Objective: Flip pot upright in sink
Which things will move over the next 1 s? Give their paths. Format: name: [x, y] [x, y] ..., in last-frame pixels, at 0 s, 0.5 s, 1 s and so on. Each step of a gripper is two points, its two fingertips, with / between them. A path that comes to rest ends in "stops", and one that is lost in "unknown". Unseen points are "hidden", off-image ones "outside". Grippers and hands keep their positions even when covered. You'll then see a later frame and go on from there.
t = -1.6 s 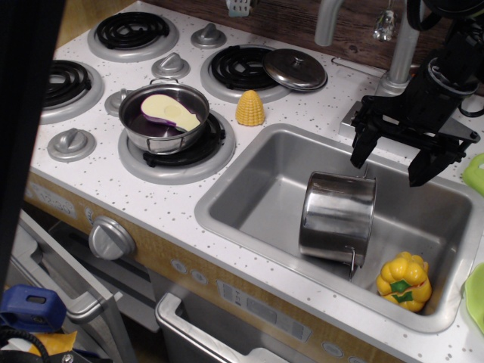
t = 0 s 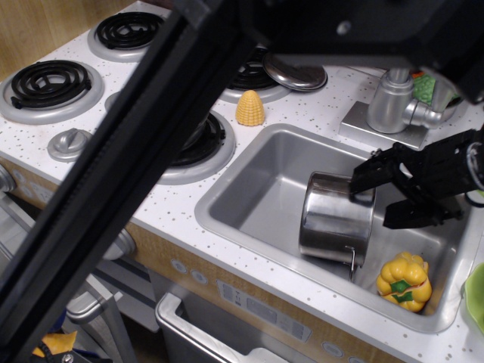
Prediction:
stainless steel pot: [338, 219] [331, 217] [329, 216]
black robot gripper: [352, 191]/[385, 224] [327, 194]/[351, 216] [305, 191]/[325, 200]

